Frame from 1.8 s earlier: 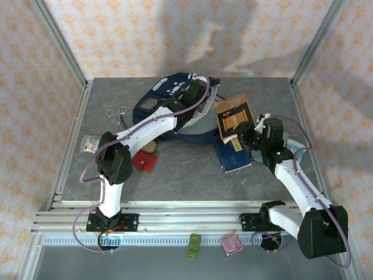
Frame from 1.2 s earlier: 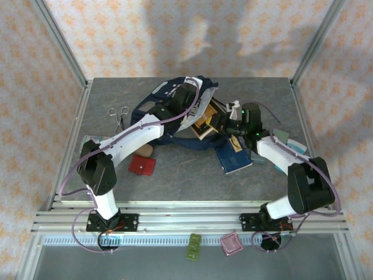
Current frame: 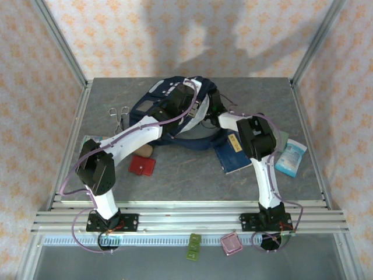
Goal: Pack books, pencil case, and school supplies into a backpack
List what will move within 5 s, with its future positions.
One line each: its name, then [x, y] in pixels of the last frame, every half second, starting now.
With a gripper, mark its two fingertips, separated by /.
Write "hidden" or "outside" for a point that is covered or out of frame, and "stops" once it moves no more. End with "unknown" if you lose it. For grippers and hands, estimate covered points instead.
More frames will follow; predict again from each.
blue book with yellow label: [232, 152] [232, 152] [232, 152] [232, 153] [232, 154] [229, 157] [225, 160] [221, 163] [219, 165] [217, 166] [213, 164]
left gripper: [199, 94]/[201, 97] [199, 95]/[201, 98] [199, 96]/[201, 98] [200, 98]/[202, 100] [211, 104]/[213, 106] [212, 118]/[214, 122] [210, 135]/[211, 141] [209, 152]/[209, 159] [211, 151]/[210, 157] [213, 150]/[212, 156] [209, 151]/[208, 158]
right gripper: [198, 113]/[199, 117] [203, 114]/[205, 118] [201, 117]/[203, 121] [201, 117]/[203, 124] [216, 114]/[215, 121] [222, 122]/[221, 129] [226, 132]/[224, 138] [229, 142]/[227, 148] [227, 148]/[225, 154] [224, 155]/[223, 160] [224, 155]/[223, 161]

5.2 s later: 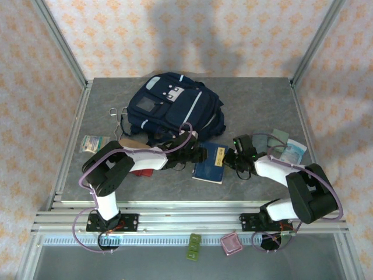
blue book with yellow label: [211, 163] [212, 163] [206, 139] [200, 116] [201, 107] [203, 101] [217, 101] [248, 104] [249, 106] [247, 107] [242, 111]
left gripper: [207, 152]/[206, 159] [210, 156]/[209, 160] [202, 136]/[202, 140] [194, 116]/[195, 120] [194, 109]/[196, 113] [196, 105]/[197, 109] [203, 104]/[205, 109] [214, 105]/[217, 113] [219, 103]/[221, 108] [219, 106]/[221, 109] [218, 101]/[220, 104]
right gripper: [224, 156]/[223, 162] [224, 156]/[223, 162] [227, 141]/[224, 147] [229, 127]/[225, 132] [223, 120]/[221, 125] [215, 114]/[216, 119] [222, 112]/[223, 116] [247, 114]/[245, 119] [248, 116]/[247, 120] [246, 116]/[245, 121] [241, 118]/[240, 123]

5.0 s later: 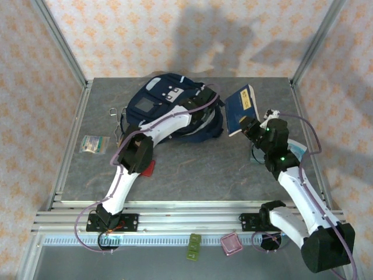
navy blue backpack: [174, 109] [180, 114] [182, 116] [182, 116] [182, 116] [183, 116] [188, 112] [192, 110] stops
blue book with yellow label: [242, 111] [217, 118] hidden hidden hidden hidden hidden hidden hidden hidden hidden
left gripper: [218, 101]/[220, 104] [211, 95]/[213, 98] [208, 94]/[210, 96] [208, 94]/[209, 97] [207, 95]/[208, 97] [206, 93]/[208, 95] [217, 94]/[218, 98] [216, 106]/[217, 114] [177, 125]/[180, 136] [174, 128]/[178, 139] [173, 128]/[177, 139]
right gripper: [241, 118]/[240, 123] [220, 120]/[220, 125] [210, 120]/[211, 124] [206, 119]/[208, 123] [205, 114]/[208, 120] [208, 116]/[212, 127] [223, 117]/[220, 125] [214, 134]/[211, 141] [192, 124]/[191, 133] [184, 126]/[183, 135] [185, 135]/[184, 145]

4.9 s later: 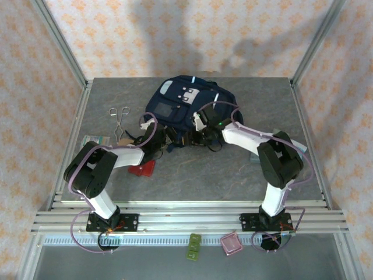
left gripper: [173, 128]/[177, 139] [173, 129]/[177, 137] [174, 129]/[176, 135] [175, 130]/[177, 134] [176, 129]/[178, 133] [176, 129]/[178, 133] stops
right gripper: [184, 135]/[183, 145] [190, 138]/[189, 148] [197, 142]/[195, 150] [192, 136]/[191, 143] [190, 134]/[189, 139] [190, 132]/[189, 137] [194, 133]/[193, 138] [198, 135]/[197, 140] [198, 136]/[197, 142] [203, 136]/[201, 144] [202, 135]/[199, 143]

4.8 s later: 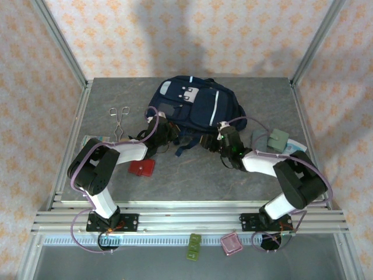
left gripper: [178, 127]/[180, 131] [178, 126]/[180, 129] [178, 125]/[180, 129] [179, 125]/[180, 129] [177, 121]/[179, 125] [177, 117]/[180, 125] [186, 122]/[189, 131] [195, 128]/[197, 135] [189, 127]/[191, 131] [178, 121]/[181, 127] [187, 126]/[190, 135]
right gripper: [202, 136]/[200, 144] [201, 134]/[199, 141] [202, 134]/[200, 140] [211, 137]/[209, 144] [215, 142]/[213, 148] [207, 143]/[206, 150] [200, 143]/[199, 150] [204, 142]/[203, 148] [212, 141]/[210, 147] [212, 142]/[210, 148] [205, 138]/[205, 144]

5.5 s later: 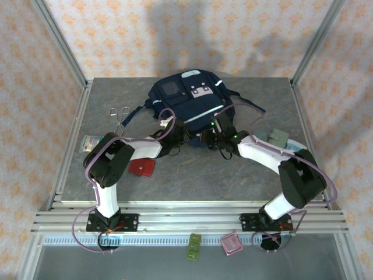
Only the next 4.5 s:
left gripper: [187, 132]/[189, 136] [188, 133]/[189, 136] [188, 133]/[189, 136] [188, 133]/[189, 136] [188, 133]/[189, 136] [188, 133]/[189, 136] [188, 133]/[189, 136] [188, 132]/[189, 136] [180, 135]/[182, 139] [170, 124]/[172, 129]
right gripper: [202, 134]/[200, 141] [198, 131]/[197, 138] [195, 131]/[194, 138] [195, 133]/[194, 139] [195, 135]/[195, 140] [198, 135]/[198, 140] [203, 135]/[203, 139] [207, 134]/[207, 139] [208, 147]/[207, 152] [194, 143]/[195, 151]

